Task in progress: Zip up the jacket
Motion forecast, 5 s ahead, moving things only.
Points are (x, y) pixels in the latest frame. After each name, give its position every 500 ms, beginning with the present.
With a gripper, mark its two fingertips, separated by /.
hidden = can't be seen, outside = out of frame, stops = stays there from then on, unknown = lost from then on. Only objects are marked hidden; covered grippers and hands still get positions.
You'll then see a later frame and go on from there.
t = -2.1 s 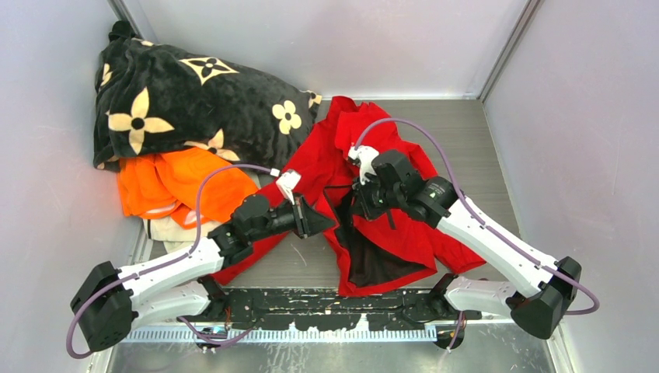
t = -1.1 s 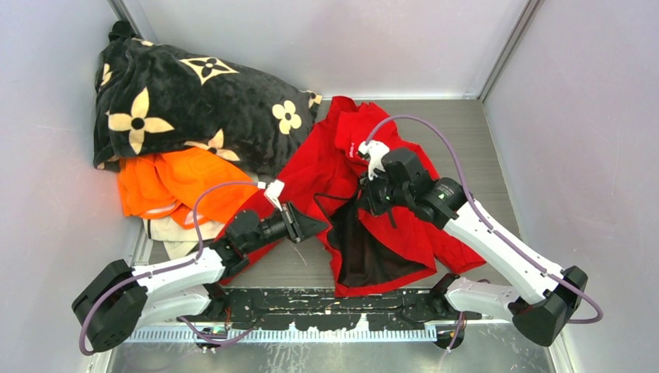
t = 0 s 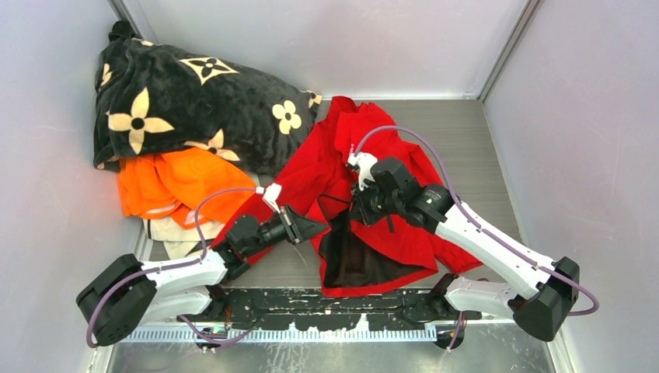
robot's left gripper: (325, 223)/(325, 223) (334, 224)/(335, 223) (338, 217)/(338, 217) stops

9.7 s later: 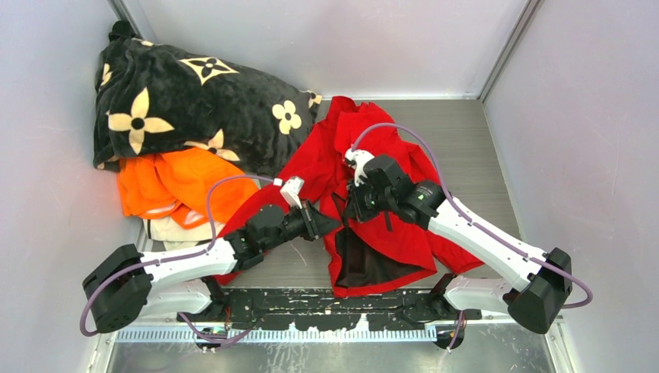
robot's left gripper: (339, 222)/(339, 222) (338, 223)/(339, 223) (340, 229)/(341, 229) (341, 232)/(341, 232) (346, 235)/(346, 235) (348, 239)/(348, 239) (349, 241)/(350, 241) (348, 247)/(349, 247) (346, 256)/(347, 256) (343, 259)/(343, 260) (341, 259)/(342, 260)
robot's right gripper: (345, 214)/(345, 214) (348, 212)/(348, 212) (343, 219)/(343, 219) (354, 220)/(354, 220) (351, 218)/(351, 218) (351, 222)/(351, 222) (356, 223)/(356, 223) (352, 227)/(352, 227) (352, 237)/(352, 237) (351, 242)/(351, 242) (348, 242)/(348, 242)

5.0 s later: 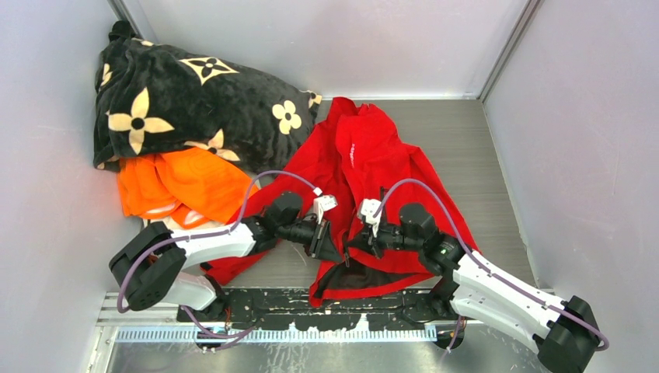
robot's left gripper: (341, 259)/(342, 260) (340, 260)/(341, 262) (342, 259)/(343, 260) (340, 260)/(340, 260) (344, 258)/(344, 258) (344, 266)/(344, 266) (343, 271)/(343, 271) stops
robot's right gripper: (347, 242)/(347, 242) (347, 240)/(347, 240) (346, 240)/(346, 240) (344, 243)/(344, 243) (355, 232)/(355, 232) (350, 240)/(350, 240) (356, 251)/(358, 240) (360, 277)/(357, 261) (358, 295)/(346, 275) (347, 281)/(338, 263) (349, 275)/(341, 257)

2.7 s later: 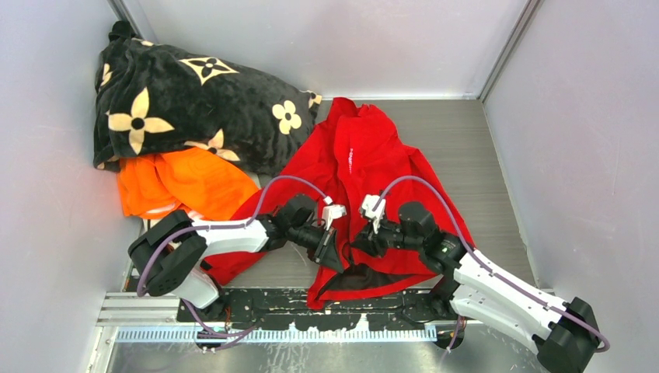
robot's right gripper: (351, 244)/(353, 238) (361, 259)/(361, 243) (361, 290)/(353, 272) (350, 289)/(339, 270) (347, 277)/(339, 259) (352, 274)/(344, 257) (353, 274)/(345, 257) (353, 273)/(348, 261) (353, 271)/(352, 268) stops

